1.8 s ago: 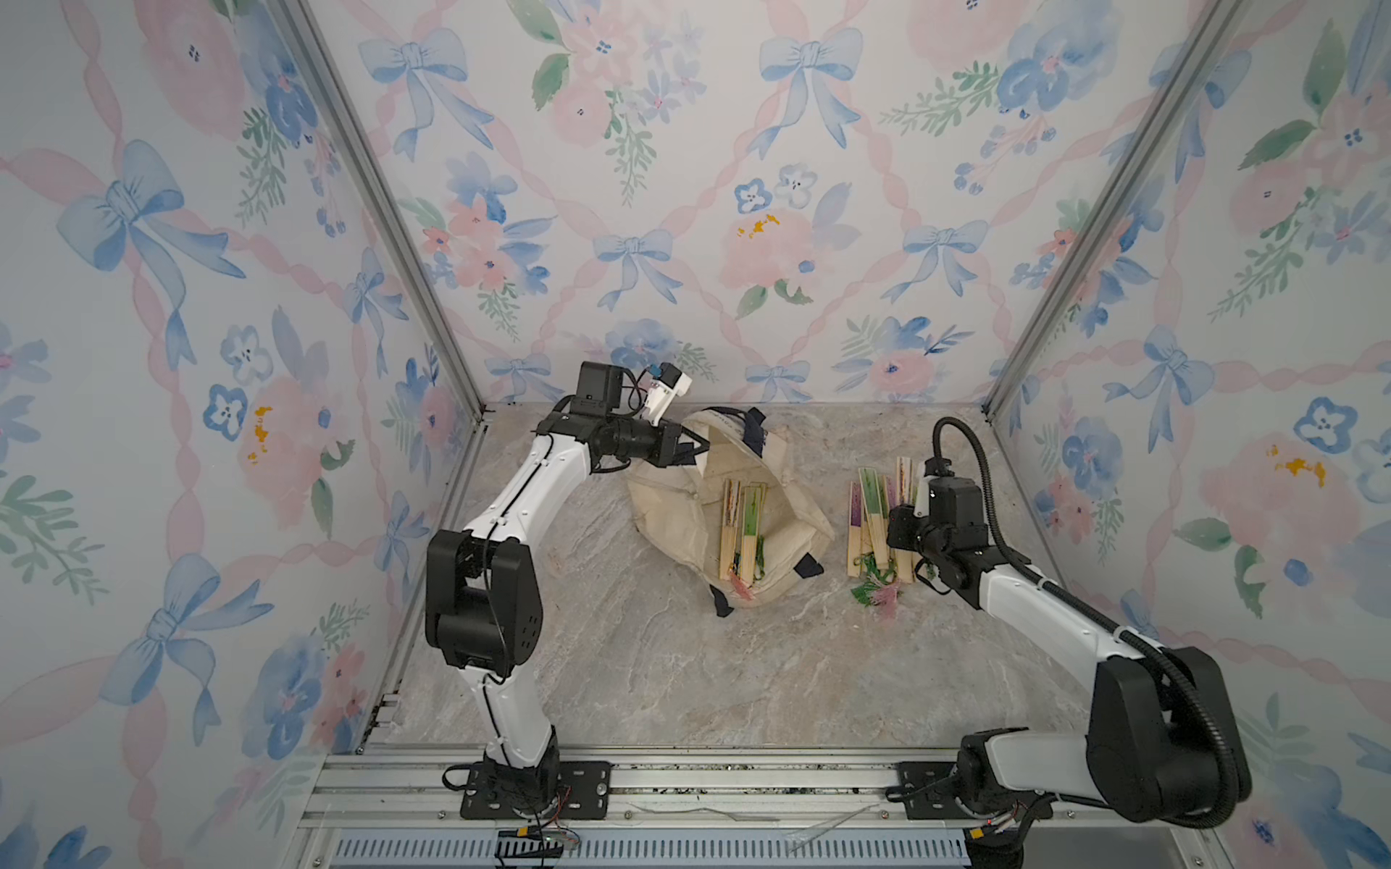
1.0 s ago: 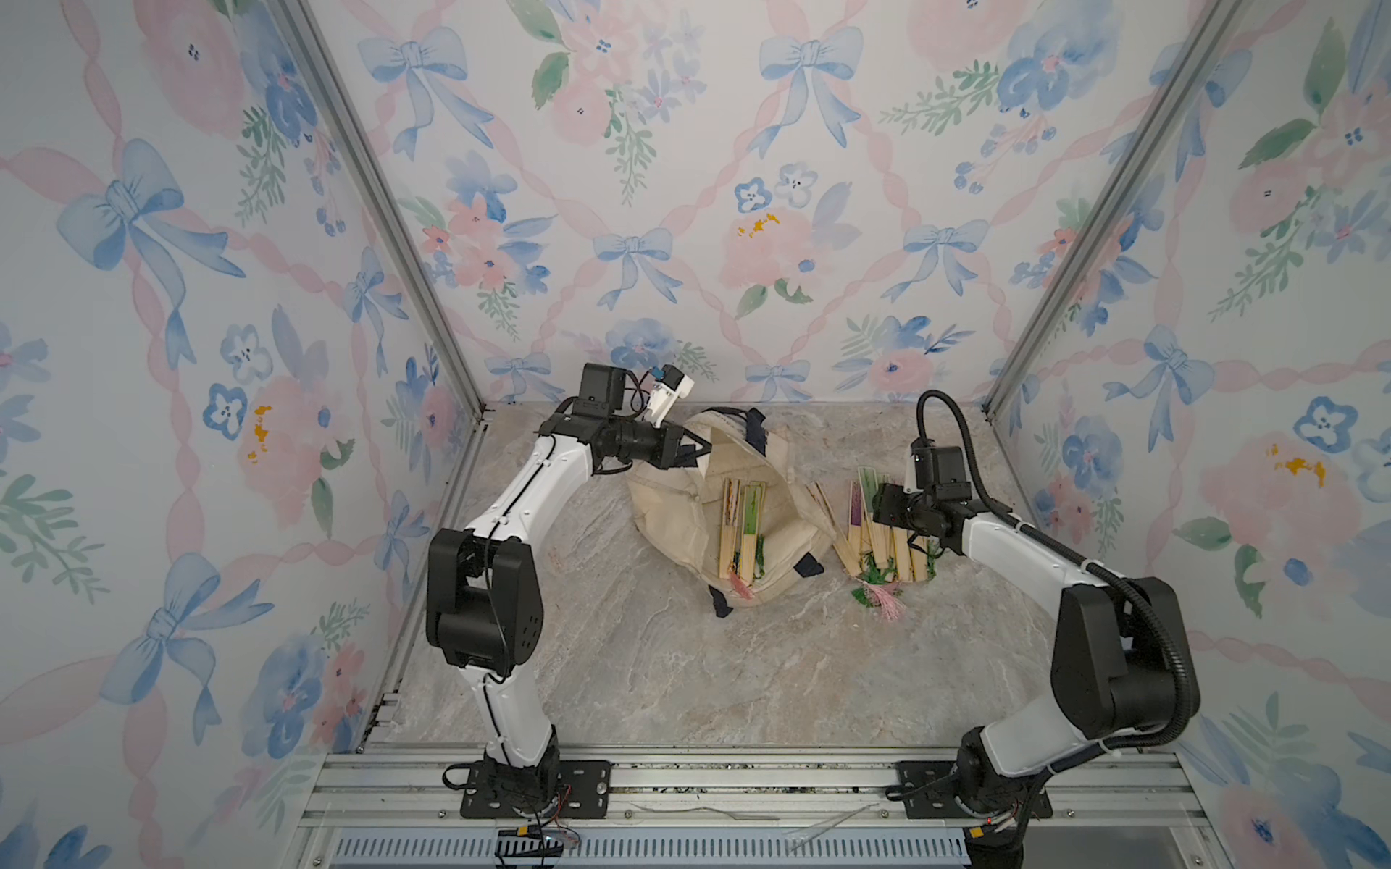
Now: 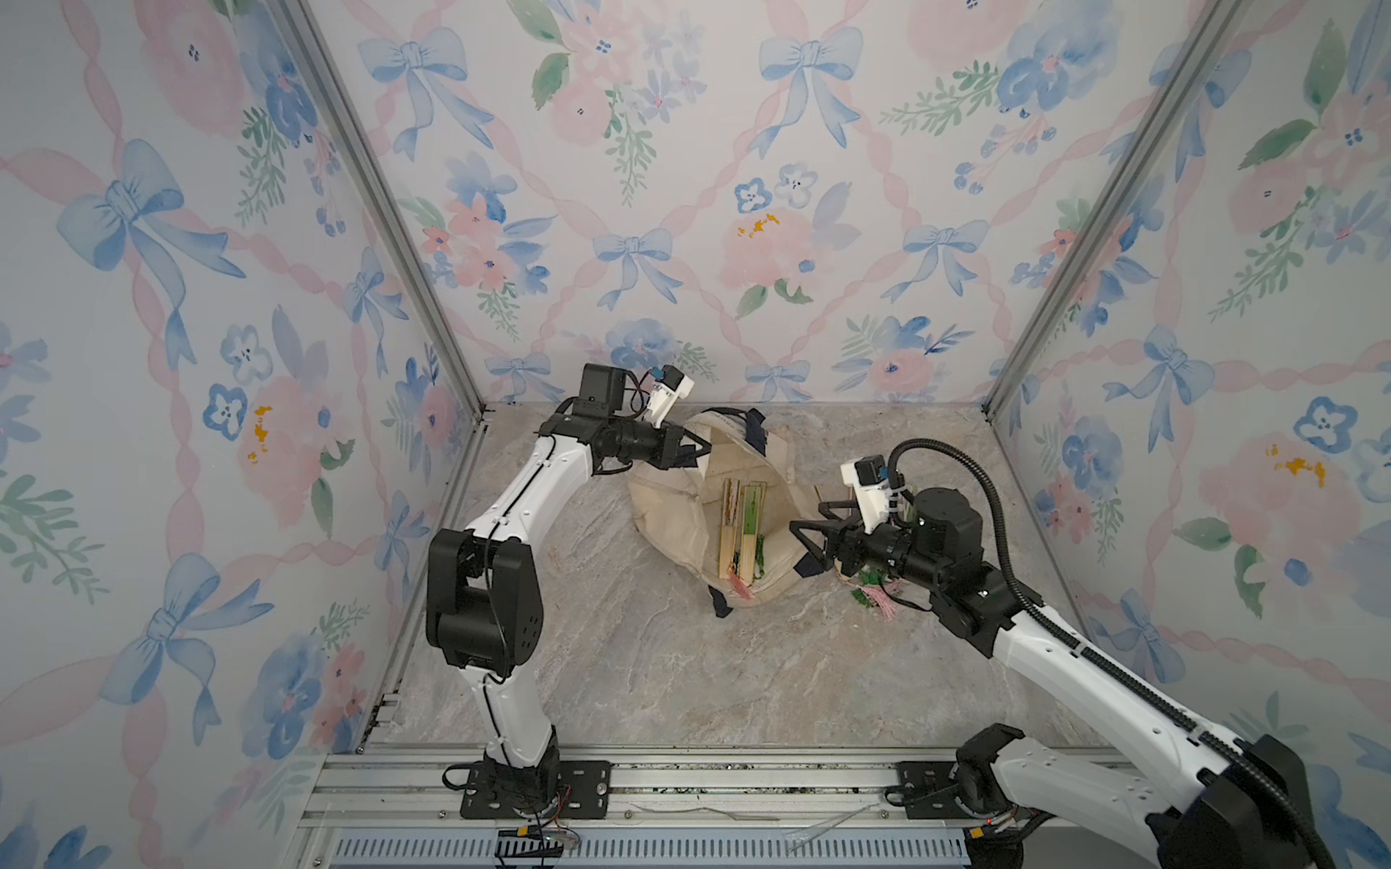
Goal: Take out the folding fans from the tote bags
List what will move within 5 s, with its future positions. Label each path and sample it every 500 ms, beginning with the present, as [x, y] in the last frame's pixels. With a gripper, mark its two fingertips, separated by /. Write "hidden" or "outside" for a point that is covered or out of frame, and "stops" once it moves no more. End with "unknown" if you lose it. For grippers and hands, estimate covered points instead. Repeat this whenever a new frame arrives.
robot's right gripper: [792, 524]/[818, 507] [715, 562]/[749, 545] [706, 555]/[744, 545] [701, 546]/[740, 542] [704, 539]/[740, 542] [709, 534]/[745, 537] [720, 533]/[757, 537] [728, 534]/[744, 536] [734, 535]/[744, 535] [729, 532]/[737, 531] [746, 553]/[753, 550]

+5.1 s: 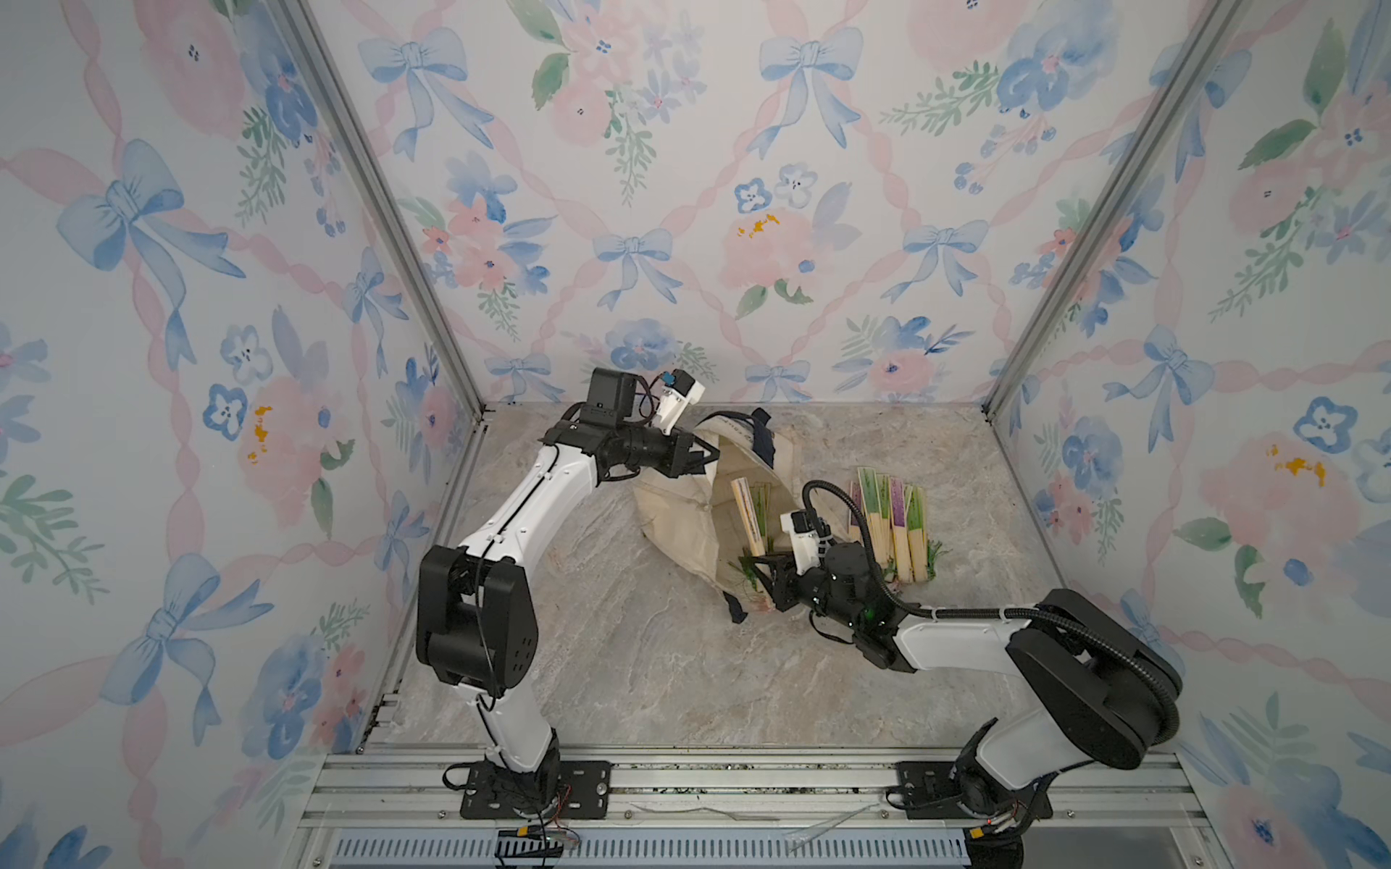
bamboo fan with pink tassel: [752, 528] [780, 511] [828, 495] [863, 505] [889, 517] [889, 517] hidden [889, 517] stops
robot's right gripper: [751, 559]/[758, 556] [777, 552]/[784, 546] [842, 520]/[851, 515] [901, 503]/[912, 504] [879, 526]/[905, 528] [879, 495]/[915, 498] [815, 513]/[847, 503] [745, 561]/[781, 553] [738, 530]/[772, 526] stops

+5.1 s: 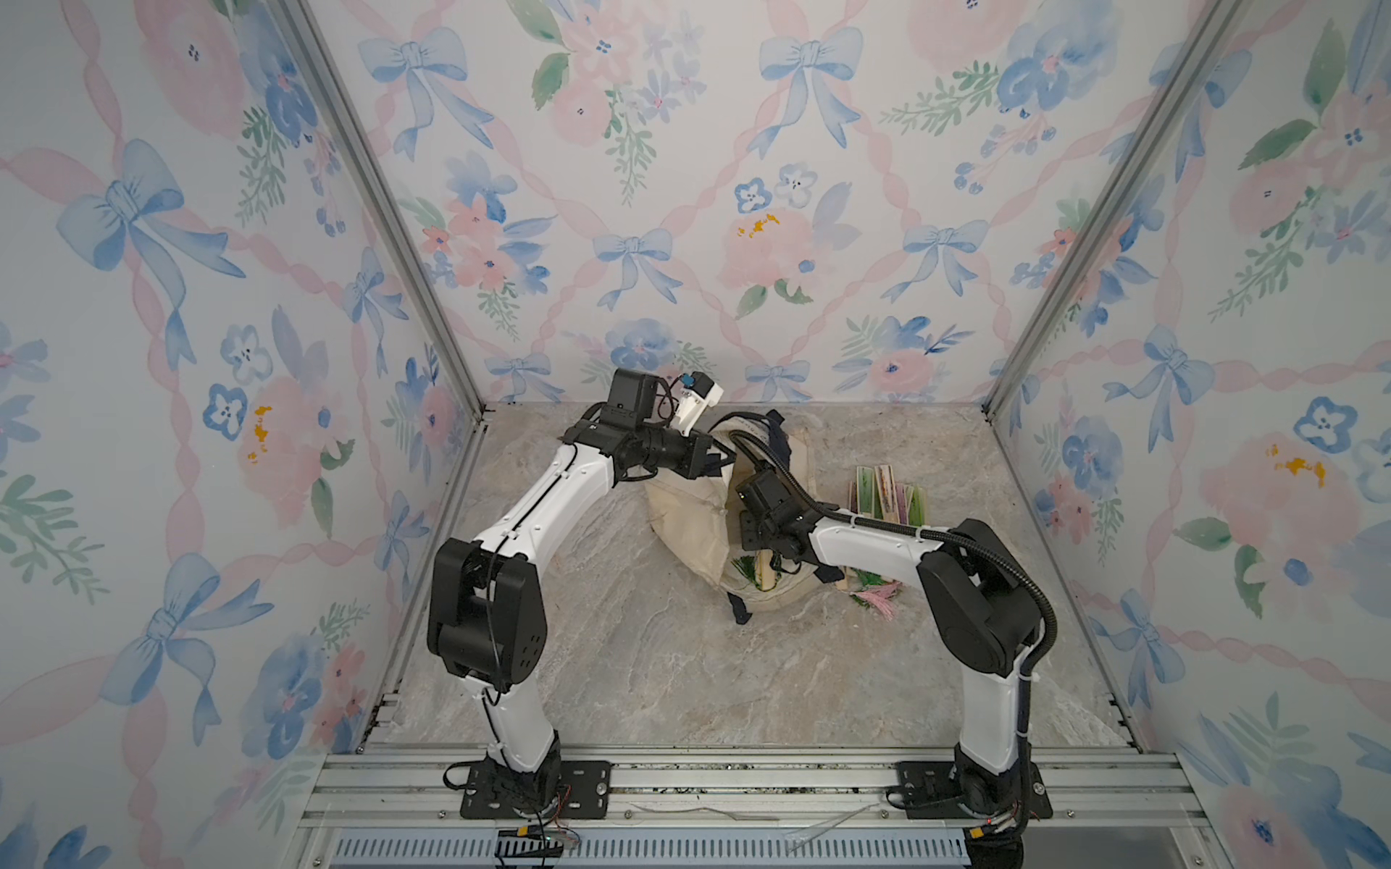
green folding fan: hidden hidden hidden [763, 537] [759, 537] [756, 537] [750, 537] [745, 541] [746, 546] [750, 555] [756, 569]
robot's right gripper: [748, 524]/[772, 522] [753, 526]/[777, 523] [753, 527]/[778, 525] [748, 529]/[771, 526] [736, 526]/[758, 524] [730, 528]/[751, 526] [721, 530]/[741, 527] [706, 538]/[723, 535] [708, 548]/[728, 542] [725, 552]/[735, 548] [726, 551]/[735, 546]

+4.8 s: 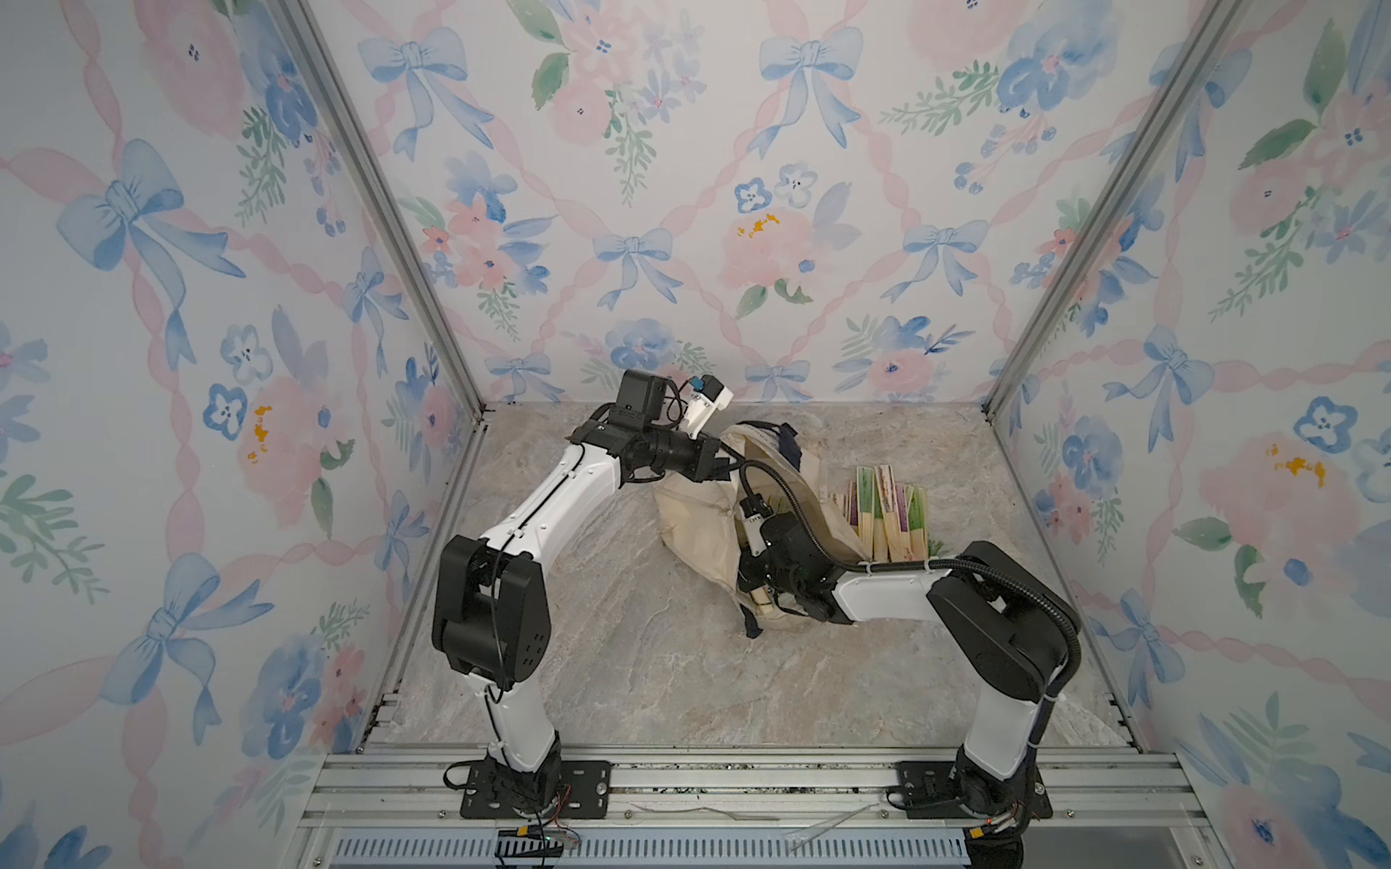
light green folding fan: [748, 556] [752, 563] [775, 546] [787, 537] [859, 486] [896, 468] [882, 499] [874, 517] stops
green folding fan: [754, 563] [759, 578] [769, 587] [782, 595] [774, 587] stops
robot's left gripper: [743, 460]/[743, 460] [733, 455]/[734, 455] [725, 450]/[726, 450] [740, 455]/[740, 455] [728, 459]/[729, 459] [715, 459]/[715, 460] stops
robot's right gripper: [726, 553]/[736, 549] [736, 556]/[745, 552] [768, 555]/[777, 548] [780, 548]/[790, 542] [798, 506]/[809, 498] [904, 477]/[917, 478] [865, 499]/[895, 504] [852, 482]/[882, 482] [771, 568]/[794, 546] [759, 584]/[783, 565] [755, 589]/[777, 573]

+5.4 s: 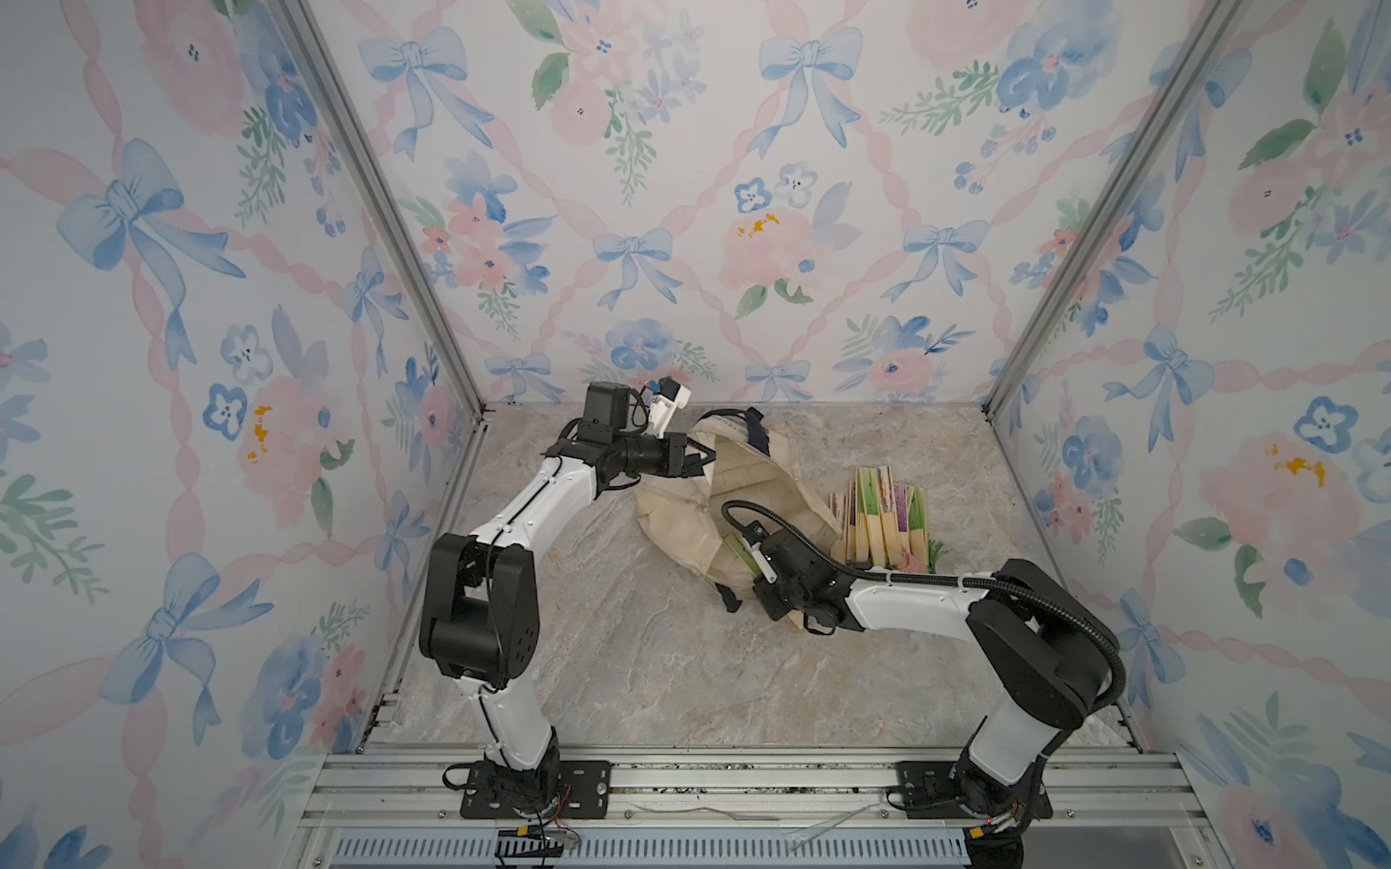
beige canvas tote bag: [735, 506] [734, 506] [730, 502] [732, 504] [725, 502] [719, 501] [714, 499] [711, 498] [706, 495] [704, 495] [688, 495]
green folding fan: [769, 582] [768, 581] [759, 574] [768, 579] [811, 554] [854, 529] [882, 515] stops
robot's left gripper: [713, 454]/[713, 454] [713, 454]/[713, 454] [716, 456]/[716, 456] [716, 456]/[716, 456] [699, 449]/[699, 449] [694, 449]/[694, 449] [691, 451]/[692, 451] [685, 445]/[685, 445] stops
robot's right gripper: [757, 586]/[771, 575] [759, 583]/[769, 576] [749, 577]/[760, 569] [756, 586]/[765, 579] [795, 542]/[804, 534] [888, 489]/[900, 488] [868, 520]/[890, 523] [862, 520]/[897, 525] [797, 553]/[826, 551] [763, 525]/[788, 523] [755, 504]/[757, 504]

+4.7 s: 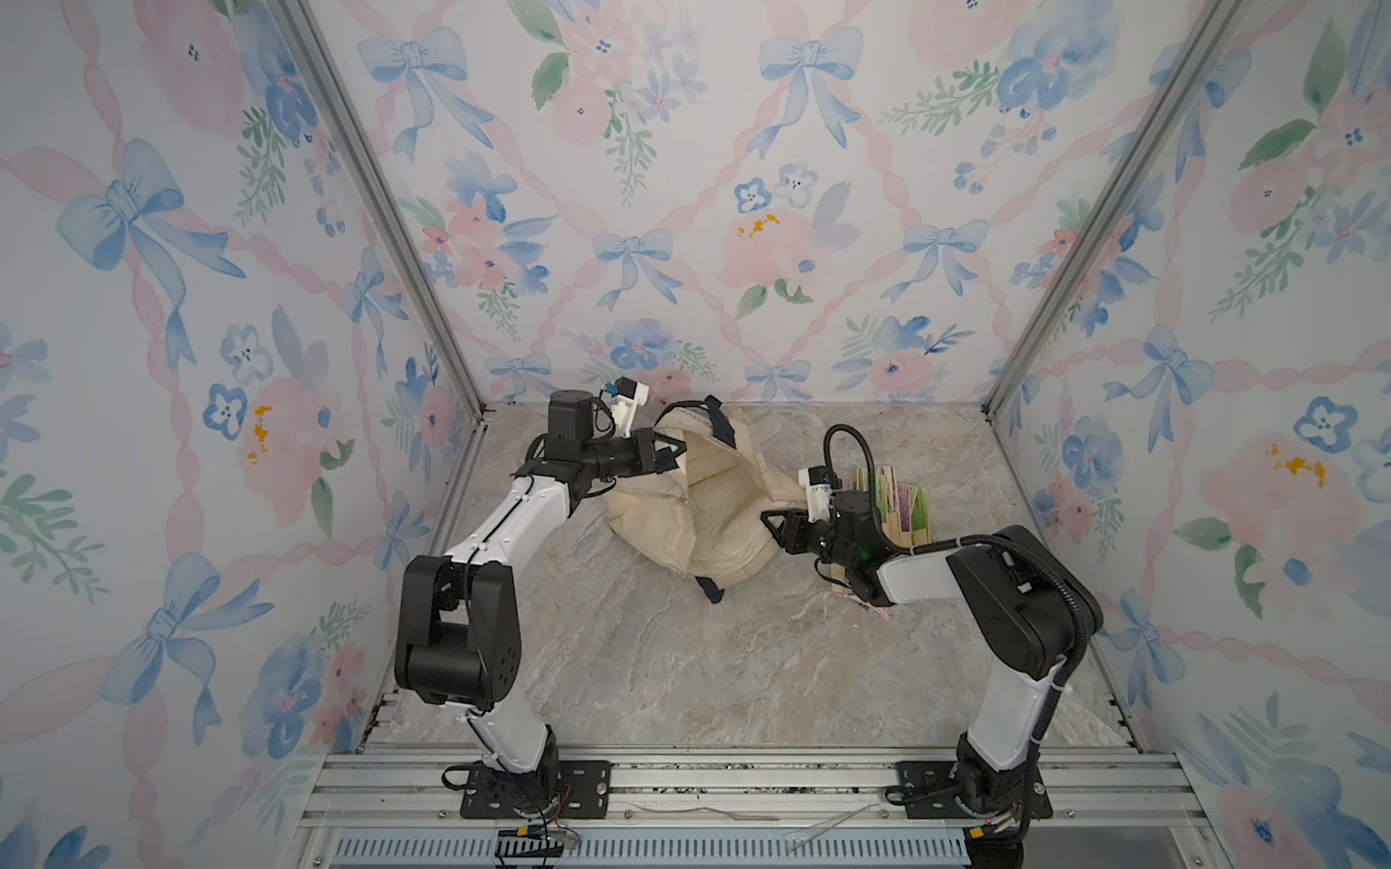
beige canvas tote bag: [698, 495] [680, 495] [669, 511] [659, 527] stops
robot's left gripper: [684, 446]/[684, 446] [662, 440]/[663, 440] [617, 450]/[618, 450] [612, 492]/[620, 487] [595, 483]/[625, 468] [540, 468]/[585, 453] [507, 523]/[560, 507] [514, 524]/[566, 512] [534, 530]/[584, 525] [547, 519]/[597, 519] [547, 517]/[598, 517]
robot's right gripper: [762, 516]/[773, 516] [744, 495]/[745, 495] [711, 481]/[712, 481] [704, 509]/[716, 518] [703, 495]/[725, 502] [735, 481]/[765, 472] [847, 505]/[891, 503] [867, 532]/[917, 523] [892, 527]/[944, 527] stops

